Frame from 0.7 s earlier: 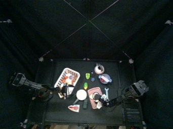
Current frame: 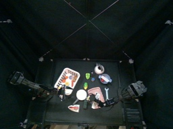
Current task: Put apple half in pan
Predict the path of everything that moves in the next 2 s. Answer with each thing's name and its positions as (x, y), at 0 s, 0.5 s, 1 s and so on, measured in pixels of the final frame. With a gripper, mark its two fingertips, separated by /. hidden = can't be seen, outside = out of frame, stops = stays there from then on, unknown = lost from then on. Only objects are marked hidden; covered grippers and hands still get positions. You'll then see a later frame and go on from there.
robot's right gripper: (85, 100)/(88, 95) (80, 99)/(82, 93) (79, 98)/(81, 92) (80, 96)/(83, 90) (80, 95)/(84, 89)

